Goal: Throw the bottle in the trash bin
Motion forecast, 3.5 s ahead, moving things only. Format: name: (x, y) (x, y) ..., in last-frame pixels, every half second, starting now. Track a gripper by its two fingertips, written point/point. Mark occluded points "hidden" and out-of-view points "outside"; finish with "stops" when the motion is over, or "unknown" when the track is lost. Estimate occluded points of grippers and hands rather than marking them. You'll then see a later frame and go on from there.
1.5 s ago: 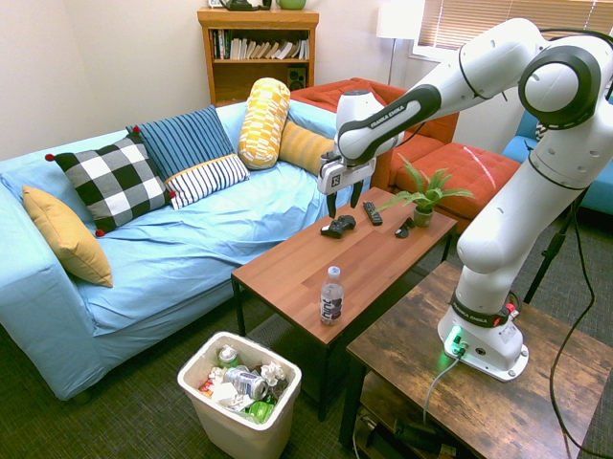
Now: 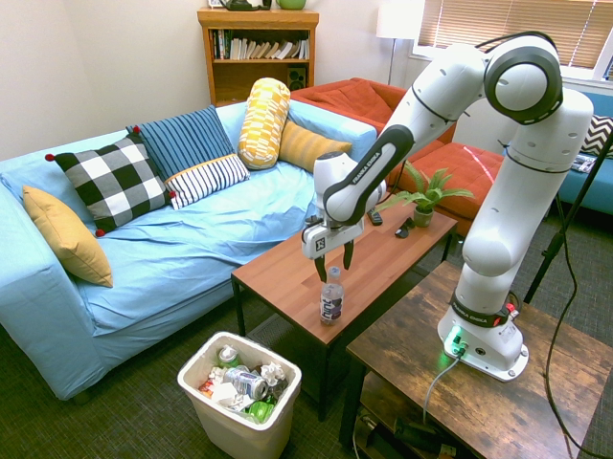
clear plastic water bottle: (331, 297) (331, 297) (331, 297) (329, 294) (306, 282) (258, 300) (229, 342) (227, 357)
robot gripper: (324, 283)/(347, 270) (324, 286)/(346, 273) (325, 287)/(345, 274) (326, 281)/(340, 273) (305, 269)/(315, 263) (255, 289)/(266, 280) (222, 330)/(235, 319) (220, 340)/(239, 322)

